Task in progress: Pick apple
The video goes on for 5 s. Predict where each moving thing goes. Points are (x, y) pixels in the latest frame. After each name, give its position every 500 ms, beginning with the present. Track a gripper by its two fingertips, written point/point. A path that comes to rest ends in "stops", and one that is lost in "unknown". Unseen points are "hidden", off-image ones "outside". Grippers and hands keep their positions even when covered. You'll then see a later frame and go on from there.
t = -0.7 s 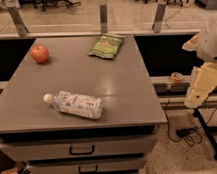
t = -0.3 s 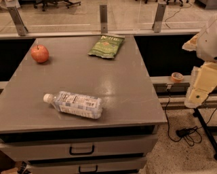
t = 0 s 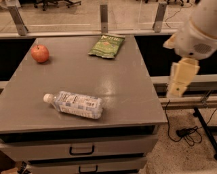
robot gripper with yellow fingers: (172, 97)/(164, 46) (130, 85)/(121, 39) (103, 79)/(96, 37) (85, 77)/(79, 36) (67, 75)/(63, 36) (51, 66)/(53, 33) (41, 63)/(50, 34) (35, 61)/(48, 37) (32, 62)/(42, 41) (30, 62)/(35, 48) (33, 59)/(35, 49)

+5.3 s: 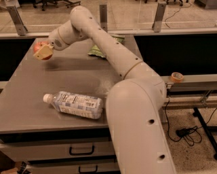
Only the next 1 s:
red apple: (43, 51) (60, 47) (83, 45)
robot gripper with yellow fingers: (36, 57)/(37, 47) (53, 54)/(54, 42) (76, 53)/(79, 38)

